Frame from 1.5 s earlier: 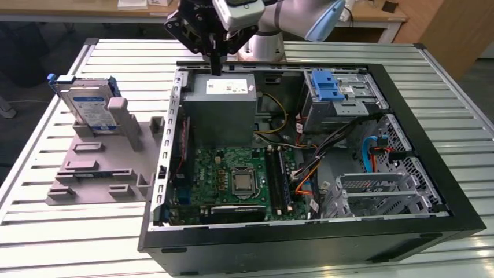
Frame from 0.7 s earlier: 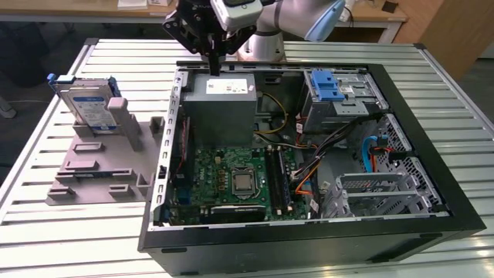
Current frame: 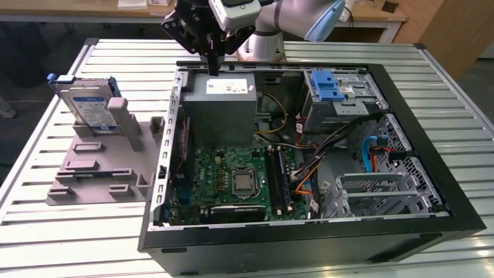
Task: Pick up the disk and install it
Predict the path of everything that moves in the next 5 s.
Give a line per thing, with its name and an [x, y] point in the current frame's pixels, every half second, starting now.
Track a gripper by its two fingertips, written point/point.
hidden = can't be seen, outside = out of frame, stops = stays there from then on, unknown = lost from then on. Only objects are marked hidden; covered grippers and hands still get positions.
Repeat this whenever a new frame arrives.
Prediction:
gripper: [217, 72]/[216, 72] [215, 72]/[215, 72] [214, 72]/[214, 72] [213, 72]/[213, 72] [211, 72]/[211, 72] [210, 72]/[210, 72] [208, 72]/[208, 72] [207, 73]/[206, 73] [204, 73]/[203, 73] stops

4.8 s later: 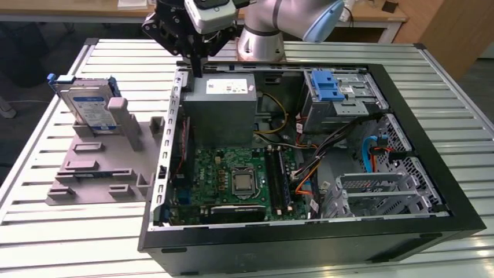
gripper: [201, 73]/[201, 73] [200, 73]/[199, 73] [198, 74]/[198, 74] [197, 74]/[197, 74] [195, 74]/[195, 74] [194, 74]/[194, 74] [192, 75]/[192, 75] [191, 75]/[191, 75] [189, 75]/[189, 75] stops

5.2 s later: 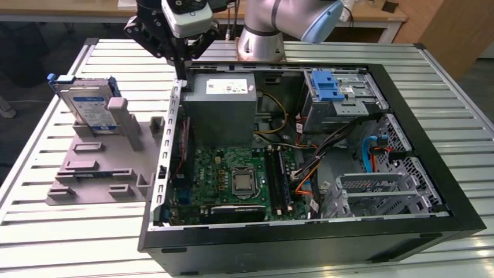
gripper: [186, 76]/[186, 76] [185, 76]/[184, 76] [183, 76]/[183, 76] [182, 76]/[182, 76] [181, 76]/[180, 76] [179, 77]/[179, 77] [178, 77]/[178, 77] [178, 77]/[177, 77] stops

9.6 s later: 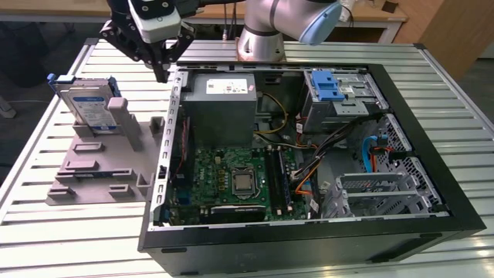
gripper: [166, 79]/[166, 79] [165, 79]/[165, 79] [164, 79]/[164, 79] [163, 79]/[163, 79] [160, 80]/[159, 80] [159, 80]/[159, 80] stops

